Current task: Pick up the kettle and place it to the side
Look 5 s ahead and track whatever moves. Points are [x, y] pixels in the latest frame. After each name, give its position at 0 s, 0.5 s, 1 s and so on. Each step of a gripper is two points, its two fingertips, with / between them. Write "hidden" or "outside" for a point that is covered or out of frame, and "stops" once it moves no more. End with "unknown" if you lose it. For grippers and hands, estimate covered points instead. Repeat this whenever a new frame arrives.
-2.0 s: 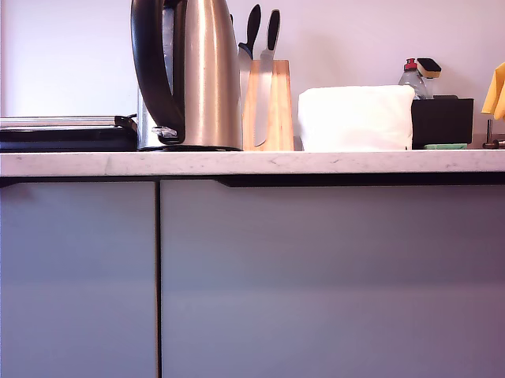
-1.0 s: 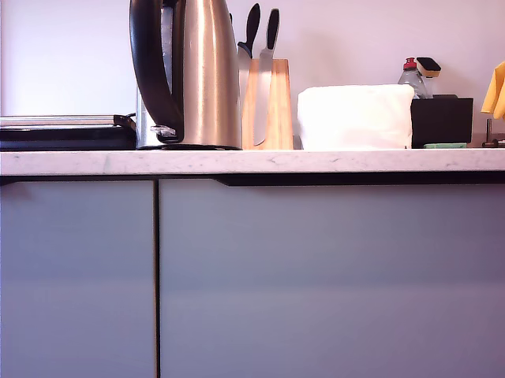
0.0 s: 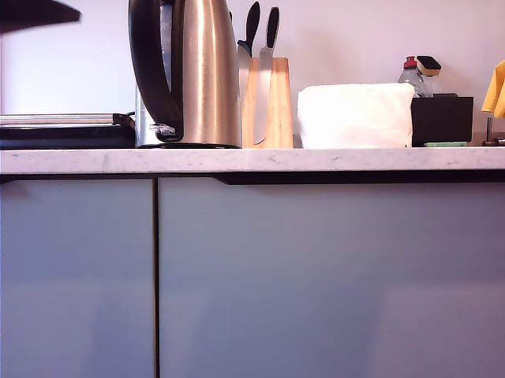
stainless steel kettle: [186, 68] [186, 68] [186, 68] [186, 68] [186, 68] [186, 67] [185, 66] [185, 64] [186, 62] [183, 59] [180, 51]
left gripper: [79, 0]/[80, 16] [113, 45]/[110, 67] [137, 49]/[134, 70] [160, 52]/[153, 74] [176, 61]/[164, 80] [175, 62]/[165, 75] [175, 58]/[167, 68] [176, 55]/[169, 64] [177, 54]/[170, 63] [174, 50]/[166, 59] [173, 35]/[165, 44]
right gripper: outside outside outside [168, 15]/[178, 19] [147, 24]/[162, 30] [147, 18]/[161, 24] [146, 14]/[159, 20] [146, 11]/[158, 18] [146, 11]/[158, 17] [142, 8]/[155, 14] [138, 4]/[151, 10]

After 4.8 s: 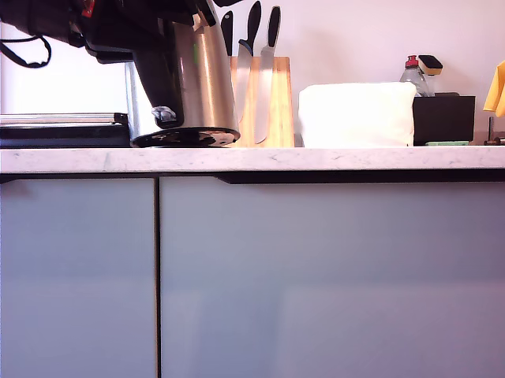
stainless steel kettle: [178, 57] [184, 40] [210, 32] [237, 34] [272, 40] [318, 46] [326, 58] [331, 65] [339, 71] [343, 76] [343, 76]
left gripper: [170, 44]/[162, 54] [178, 21]/[170, 30] [210, 11]/[199, 20] [244, 15]/[232, 24] [287, 24]/[275, 32] [337, 30]/[324, 39] [346, 51]/[334, 58] [352, 64]/[340, 69] [342, 74]/[333, 78] [322, 87]/[316, 91] [309, 80]/[300, 86]
right gripper: [138, 4]/[151, 10] outside outside outside outside outside [309, 0]/[328, 2] [315, 3]/[334, 7] [332, 16]/[353, 23] [347, 31]/[375, 42] [346, 31]/[379, 45]

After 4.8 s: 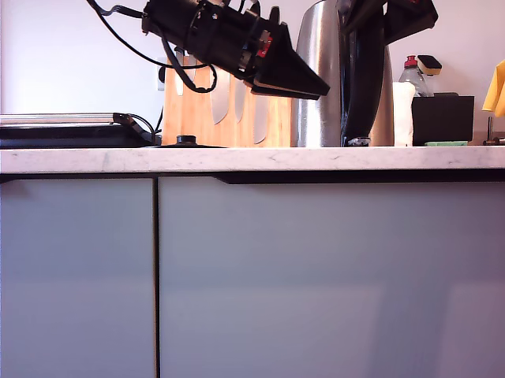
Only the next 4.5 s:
left gripper: [328, 91]/[318, 97] [280, 64]/[272, 70] [233, 38]/[227, 43] [185, 12]/[181, 17] [159, 20]/[156, 24] [96, 23]/[93, 27] [43, 57]/[40, 61] [14, 83]/[11, 87] outside outside

